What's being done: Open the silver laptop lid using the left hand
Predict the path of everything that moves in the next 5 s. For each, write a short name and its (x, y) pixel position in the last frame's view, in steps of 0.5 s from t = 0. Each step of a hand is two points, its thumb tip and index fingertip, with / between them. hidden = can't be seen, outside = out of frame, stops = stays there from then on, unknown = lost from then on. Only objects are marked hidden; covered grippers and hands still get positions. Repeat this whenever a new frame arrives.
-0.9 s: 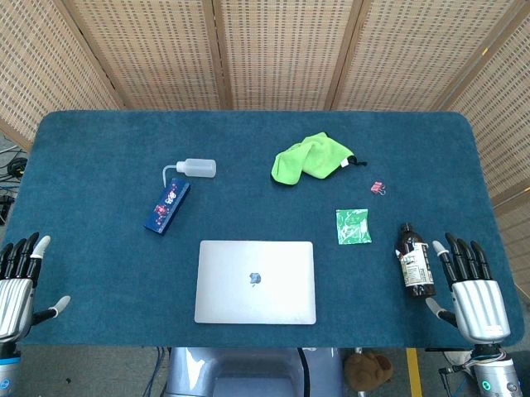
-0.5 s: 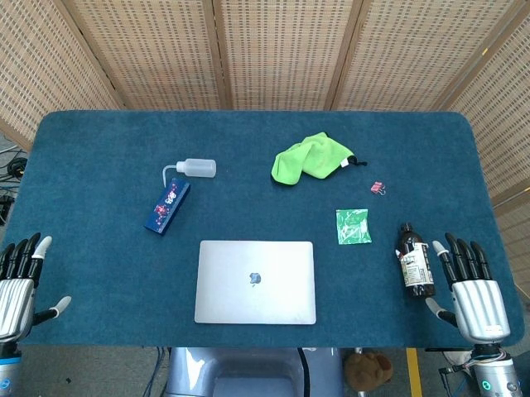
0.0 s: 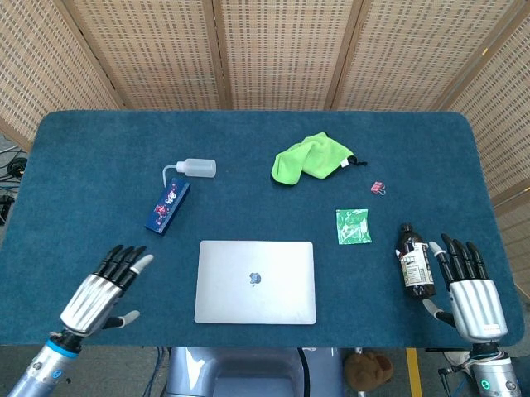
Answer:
silver laptop: (255, 282) (255, 282) (255, 282) (255, 282) (257, 279) (259, 272) (261, 261) (262, 256) stops
left robot hand: (137, 313)/(152, 257) (188, 323)/(216, 275) (228, 331)/(266, 289) (246, 333)/(286, 293) (255, 325)/(291, 290) (258, 317)/(290, 285) (261, 301)/(290, 266) (263, 292)/(291, 256) (263, 286)/(291, 251) (262, 282)/(288, 246) (260, 278)/(286, 242)
right robot hand: (425, 301)/(431, 244) (428, 300)/(437, 241) (430, 298)/(440, 240) (431, 297)/(441, 238) (431, 297)/(442, 237) (431, 297)/(441, 237) (426, 300)/(431, 241) (391, 304)/(376, 266) (363, 313)/(342, 290) (340, 318)/(318, 295) (326, 316)/(304, 295)

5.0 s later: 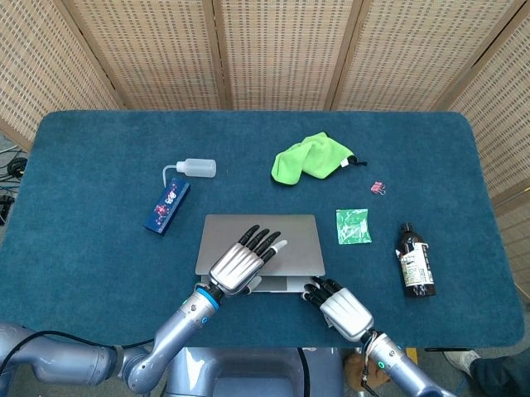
silver laptop: (260, 253) (260, 252) (261, 252) (261, 250) (261, 242) (261, 234) stops
left robot hand: (260, 278)/(286, 242) (253, 272)/(277, 232) (239, 255)/(261, 210) (223, 221)/(236, 175) (212, 199)/(220, 154) (209, 183)/(216, 137) (208, 178)/(213, 131) (207, 177)/(212, 130) (174, 174)/(179, 121) (95, 219)/(80, 155) (57, 280)/(29, 218)
right robot hand: (326, 316)/(304, 295) (327, 315)/(306, 295) (329, 314)/(309, 295) (330, 314)/(310, 294) (330, 315)/(309, 296) (330, 315)/(310, 296) (330, 316)/(310, 296) (330, 316)/(310, 296) (349, 295)/(326, 269) (400, 260)/(382, 232) (417, 289)/(428, 232)

